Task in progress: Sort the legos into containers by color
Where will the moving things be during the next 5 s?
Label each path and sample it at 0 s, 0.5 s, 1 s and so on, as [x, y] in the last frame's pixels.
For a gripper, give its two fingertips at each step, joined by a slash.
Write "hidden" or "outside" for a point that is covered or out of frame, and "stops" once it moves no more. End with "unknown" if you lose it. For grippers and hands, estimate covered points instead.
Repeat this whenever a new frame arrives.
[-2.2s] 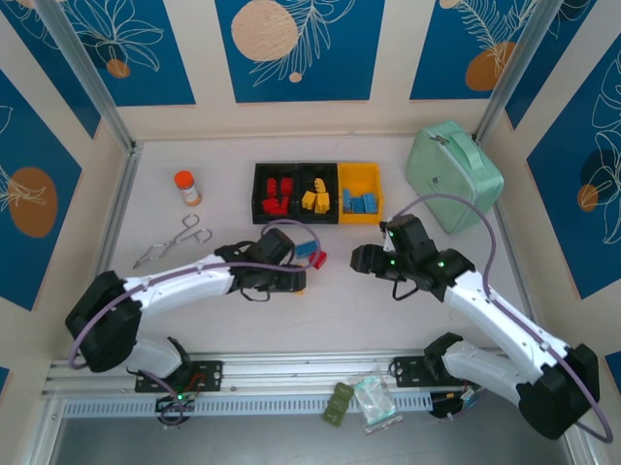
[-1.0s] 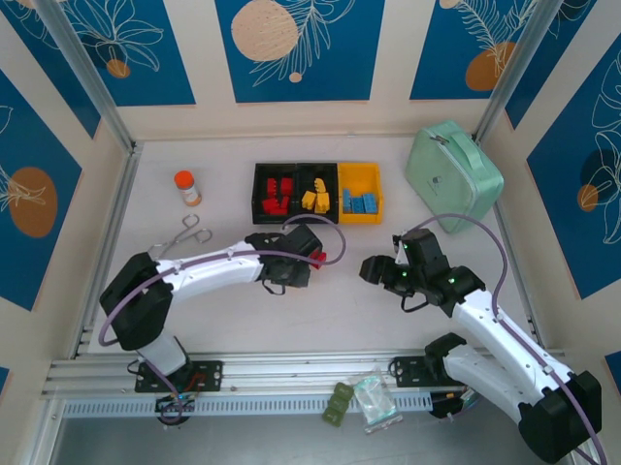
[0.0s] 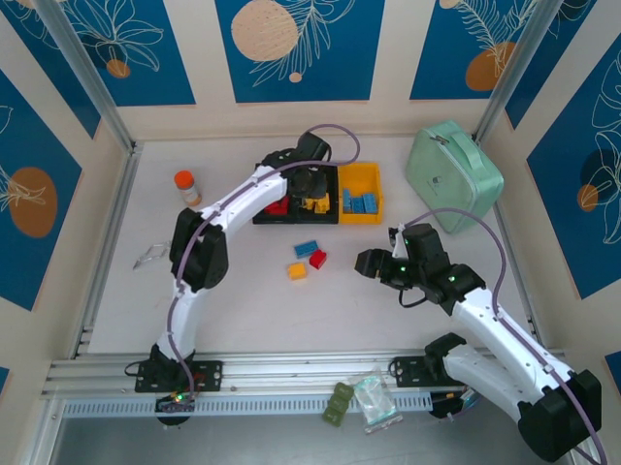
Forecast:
small yellow lego brick: [311, 196] hidden hidden hidden hidden [306, 184] hidden hidden hidden [306, 184] [306, 184]
square yellow lego brick: [297, 271] [297, 271] [297, 271] [297, 271] [297, 271] [297, 271] [301, 255] [306, 234] [313, 205] [319, 186] [322, 185]
robot's left gripper: [309, 190]/[317, 190] [310, 179]/[318, 180] [304, 179]/[319, 182] [291, 209]/[310, 212] [283, 255]/[306, 257] [286, 267]/[306, 267] [287, 267]/[300, 267] [296, 237]/[308, 237] [309, 196]/[320, 196] [313, 176]/[324, 176] [316, 178]/[331, 178]
robot's right gripper: [358, 263]/[374, 269] [361, 263]/[377, 270] [361, 264]/[378, 270] [360, 266]/[378, 271] [349, 276]/[368, 279] [349, 275]/[369, 277] [349, 276]/[368, 279] [350, 273]/[369, 276] [351, 267]/[371, 271] stops

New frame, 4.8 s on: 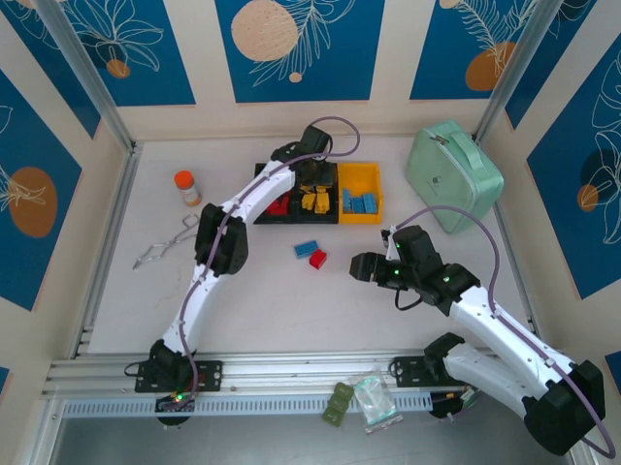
red lego brick: [317, 259] [317, 259] [317, 259] [317, 259] [318, 259] [319, 260] [320, 261] [305, 240] [290, 219] [279, 202] [275, 191]
robot's left gripper: [317, 178]/[329, 177] [312, 181]/[329, 181] [294, 199]/[313, 199] [303, 248]/[319, 252] [306, 255]/[324, 260] [312, 256]/[326, 261] [320, 255]/[329, 259] [318, 254]/[326, 257] [299, 225]/[307, 227] [282, 185]/[290, 186] [271, 182]/[279, 182]
robot's right gripper: [354, 266]/[374, 270] [354, 266]/[374, 270] [355, 267]/[375, 271] [354, 270]/[374, 274] [358, 279]/[378, 283] [359, 280]/[379, 284] [360, 281]/[380, 285] [362, 280]/[382, 285] [357, 279]/[377, 283] [349, 275]/[369, 279] [349, 274]/[369, 278]

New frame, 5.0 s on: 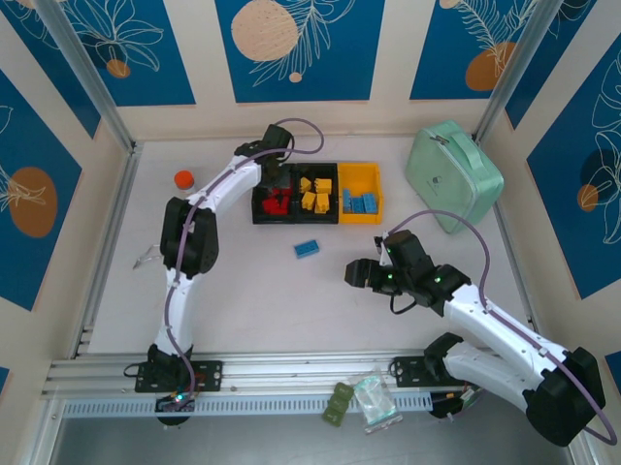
blue lego brick: [307, 249] [307, 249] [307, 249] [307, 249] hidden [306, 251] [312, 247] hidden hidden [356, 196] [356, 196]
robot's left gripper: [271, 182]/[279, 182] [266, 186]/[281, 187] [275, 208]/[296, 213] [297, 229]/[318, 241] [294, 242]/[313, 256] [304, 248]/[311, 253] [310, 249]/[317, 253] [333, 218]/[340, 221] [349, 196]/[357, 198] [352, 188]/[361, 190] [349, 182]/[365, 186]
robot's right gripper: [349, 274]/[369, 278] [348, 273]/[368, 277] [351, 274]/[371, 277] [354, 283]/[375, 284] [353, 288]/[373, 289] [351, 286]/[371, 287] [357, 281]/[377, 284] [375, 270]/[397, 277] [386, 260]/[407, 271] stops

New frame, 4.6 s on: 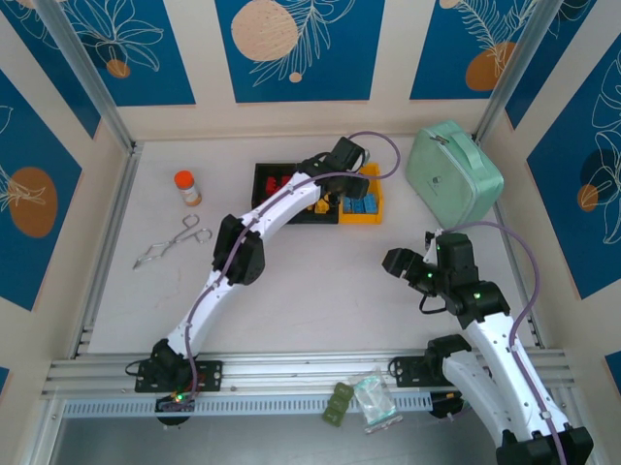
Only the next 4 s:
robot's left gripper: [353, 186]/[362, 188] [350, 180]/[366, 184] [332, 187]/[350, 191] [302, 218]/[320, 223] [246, 230]/[278, 233] [186, 224]/[223, 221] [174, 227]/[208, 227] [180, 224]/[213, 224] [179, 222]/[213, 222]
robot's right gripper: [388, 260]/[408, 271] [389, 259]/[408, 271] [386, 261]/[405, 272] [370, 261]/[390, 269] [359, 239]/[383, 244] [376, 218]/[411, 224] [404, 229]/[438, 231] [400, 218]/[433, 220] [400, 217]/[433, 219]

